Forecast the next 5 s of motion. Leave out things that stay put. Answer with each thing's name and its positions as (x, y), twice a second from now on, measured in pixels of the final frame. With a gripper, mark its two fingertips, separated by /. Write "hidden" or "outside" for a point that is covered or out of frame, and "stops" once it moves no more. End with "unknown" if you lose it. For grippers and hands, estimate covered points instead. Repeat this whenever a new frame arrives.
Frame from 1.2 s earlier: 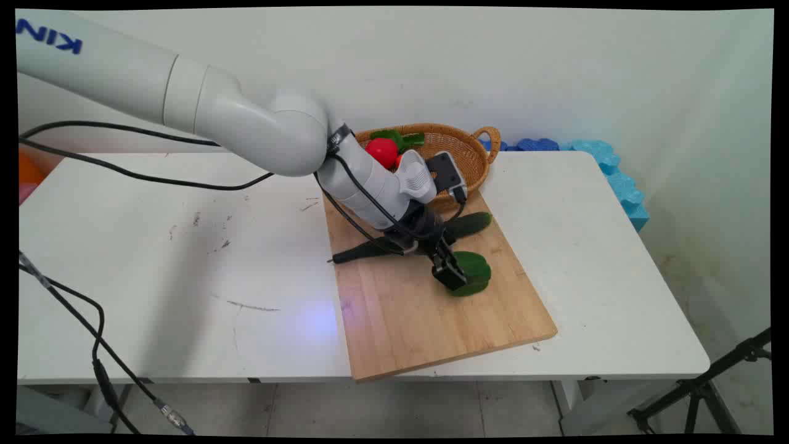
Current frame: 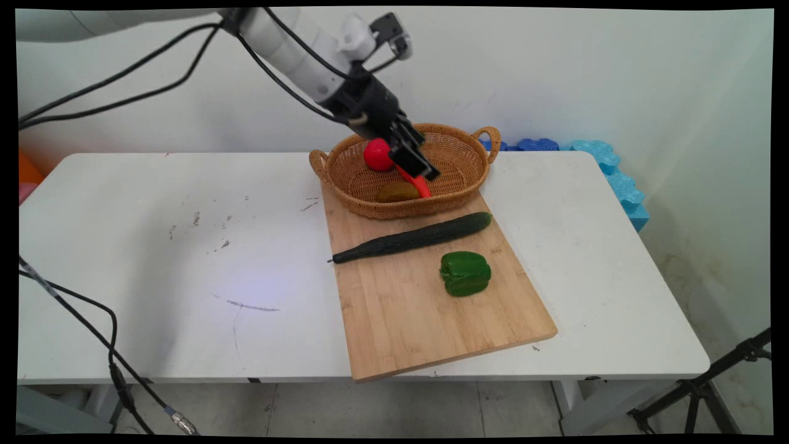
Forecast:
yellow-brown potato: (398, 195) (398, 195) (398, 195) (398, 195) (399, 194) (401, 191) (404, 166) (396, 162) (387, 217) (387, 253) (388, 274)
black two-finger gripper: (432, 178)/(419, 141) (406, 176)/(397, 146) (396, 187)/(390, 163) (403, 199)/(397, 176) (407, 202)/(399, 182) (411, 198)/(403, 181) (415, 173)/(408, 157) (411, 168)/(403, 152) (402, 224)/(394, 206) (401, 262)/(393, 243) (402, 282)/(394, 264)

